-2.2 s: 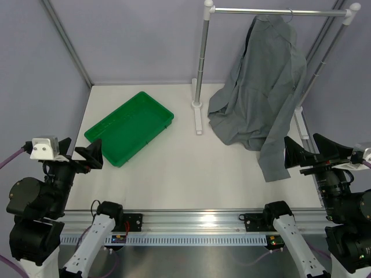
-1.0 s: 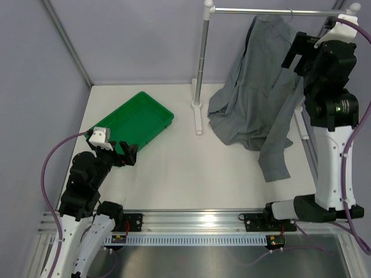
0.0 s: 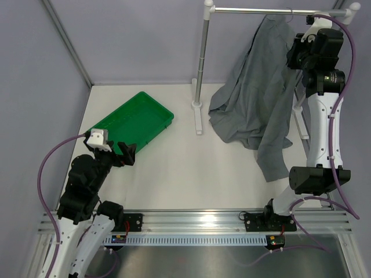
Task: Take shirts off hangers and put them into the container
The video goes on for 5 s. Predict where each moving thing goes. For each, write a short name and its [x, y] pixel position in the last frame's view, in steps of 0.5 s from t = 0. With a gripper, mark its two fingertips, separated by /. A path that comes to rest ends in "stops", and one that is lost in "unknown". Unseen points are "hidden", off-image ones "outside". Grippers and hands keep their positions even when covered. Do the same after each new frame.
gray shirt: [261, 96] [263, 97] [263, 102] [257, 119] [244, 132] [236, 137] [232, 139] [232, 140] [233, 140] [232, 142] [227, 148]
cream plastic hanger: [281, 38] [283, 37] [283, 41] [267, 75] [232, 114] [217, 129] [214, 132] [213, 132] [213, 132] [213, 130] [210, 130]
robot's left gripper: [114, 141]/[136, 143] [114, 141]/[136, 143] [114, 141]/[136, 143] [116, 141]/[137, 143] [134, 131]/[152, 134] [183, 120]/[202, 128] [202, 108]/[221, 113] [204, 110]/[220, 113] [208, 113]/[219, 115] [217, 110]/[217, 110] [211, 115]/[212, 115]
robot's right gripper: [289, 54]/[292, 54] [291, 52]/[292, 52] [297, 50]/[298, 50] [282, 84]/[283, 84] [245, 126]/[245, 126] [226, 141]/[227, 141] [223, 143]/[223, 142] [223, 143]/[224, 143] [224, 143]/[224, 142] [224, 143]/[226, 142] [221, 144]/[231, 135]

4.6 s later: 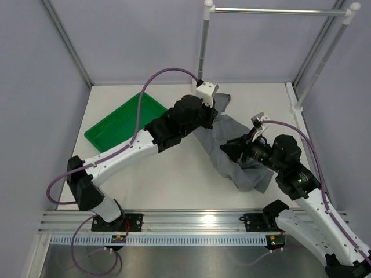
gray shirt: [232, 143] [226, 150] [222, 154] [221, 155] [220, 154] [218, 151] [216, 150] [216, 151] [216, 153] [215, 156] [214, 158]
cream plastic hanger: [213, 130] [209, 130] [206, 129] [204, 128] [202, 126] [200, 121] [198, 118] [198, 116] [199, 117] [197, 124] [199, 129]
robot's left gripper: [216, 112]/[217, 112] [210, 115]/[210, 115] [209, 118]/[209, 118] [207, 117]/[207, 117] [204, 111]/[204, 112] [202, 97]/[202, 97] [197, 91]/[198, 91] [196, 86]/[197, 86] [195, 84]/[196, 84] [196, 88]/[197, 88] [198, 94]/[199, 94]
robot's right gripper: [221, 146]/[227, 142] [217, 145]/[227, 135] [202, 146]/[209, 135] [199, 152]/[201, 139] [205, 143]/[205, 143] [214, 146]/[214, 146] [219, 146]/[219, 146] [224, 151]/[224, 151] [222, 158]/[222, 158] [218, 167]/[222, 161] [222, 164]/[232, 153]

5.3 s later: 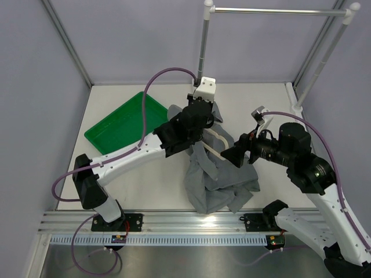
gray shirt: [213, 160] [213, 161] [213, 162] [213, 164] [212, 168] [213, 169] [214, 163] [214, 164] [214, 164] [213, 163] [211, 163]
cream plastic hanger: [200, 133] [202, 135] [203, 136] [201, 138] [198, 141] [195, 144] [201, 141] [204, 142] [210, 144] [221, 146] [234, 141]
robot's left gripper: [204, 98]/[204, 98] [208, 101]/[209, 101] [208, 102]/[208, 102] [203, 104]/[221, 110] [199, 111]/[222, 120] [193, 115]/[217, 122] [183, 113]/[207, 118] [182, 128]/[204, 133] [194, 132]/[194, 132] [183, 121]/[183, 121] [179, 123]/[179, 123]
robot's right gripper: [221, 153]/[234, 144] [217, 141]/[225, 137] [220, 137]/[220, 137] [220, 138]/[220, 138] [216, 141]/[216, 141] [213, 143]/[213, 142] [221, 142]/[221, 142] [223, 141]/[223, 141] [229, 144]/[229, 144] [241, 152]/[242, 152] [262, 157]/[262, 157]

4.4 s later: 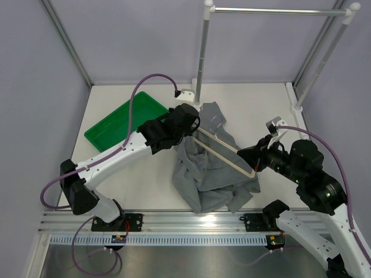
cream plastic hanger: [219, 147] [232, 142] [246, 136] [252, 119] [258, 96] [265, 73] [273, 50] [275, 38] [271, 40] stops
robot's left gripper: [184, 123]/[185, 123] [179, 121]/[179, 121] [185, 147]/[185, 147] [175, 145]/[194, 149] [136, 113]/[159, 113] [107, 125]/[131, 121] [106, 125]/[130, 121] [105, 125]/[129, 121] [106, 125]/[129, 121] [120, 125]/[142, 124] [165, 140]/[184, 145]
robot's right gripper: [239, 151]/[239, 151] [259, 158]/[259, 158] [272, 151]/[273, 150] [263, 130]/[264, 130] [263, 93]/[263, 93] [280, 55]/[281, 55] [282, 40]/[283, 40] [275, 44]/[276, 44] [264, 53]/[283, 54] [275, 61]/[303, 64] [272, 117]/[297, 114]

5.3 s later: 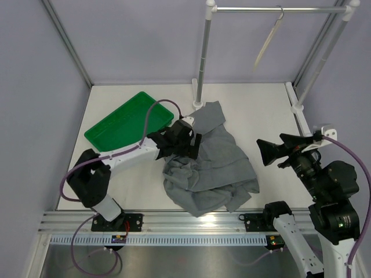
gray shirt: [208, 162] [209, 164] [200, 161] [164, 137] [151, 132] [152, 135] stops
robot's left gripper: [179, 149]/[197, 153] [188, 160]/[193, 161] [180, 154]/[181, 154] [140, 100]/[140, 100] [119, 102]/[119, 102] [124, 123]/[124, 123] [119, 129]/[134, 129] [114, 107]/[135, 104] [148, 147]/[168, 148] [146, 167]/[165, 163] [146, 162]/[161, 156]
robot's right gripper: [259, 139]/[281, 133] [259, 150]/[280, 143] [260, 152]/[281, 145] [261, 153]/[283, 146] [262, 154]/[284, 147] [262, 155]/[284, 148] [262, 155]/[284, 148] stops

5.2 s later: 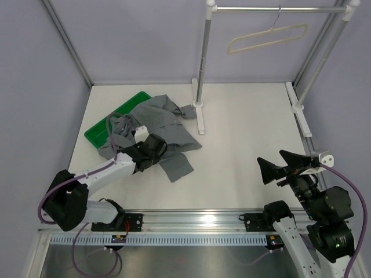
gray shirt: [151, 134] [156, 128] [152, 127] stops
robot's left gripper: [151, 158]/[153, 157] [140, 119]/[140, 119] [118, 98]/[118, 98] [120, 117]/[120, 117] [121, 126]/[136, 124] [103, 125]/[124, 117] [99, 153]/[115, 144] [113, 132]/[113, 132] [122, 137]/[124, 136] [110, 135]/[126, 126] [123, 136]/[142, 129]
robot's right gripper: [259, 157]/[280, 150] [259, 158]/[280, 150] [260, 158]/[280, 151] [260, 158]/[280, 151] [260, 158]/[280, 151] [259, 161]/[279, 152] [258, 164]/[277, 154] [258, 166]/[277, 155] [258, 165]/[277, 155] stops

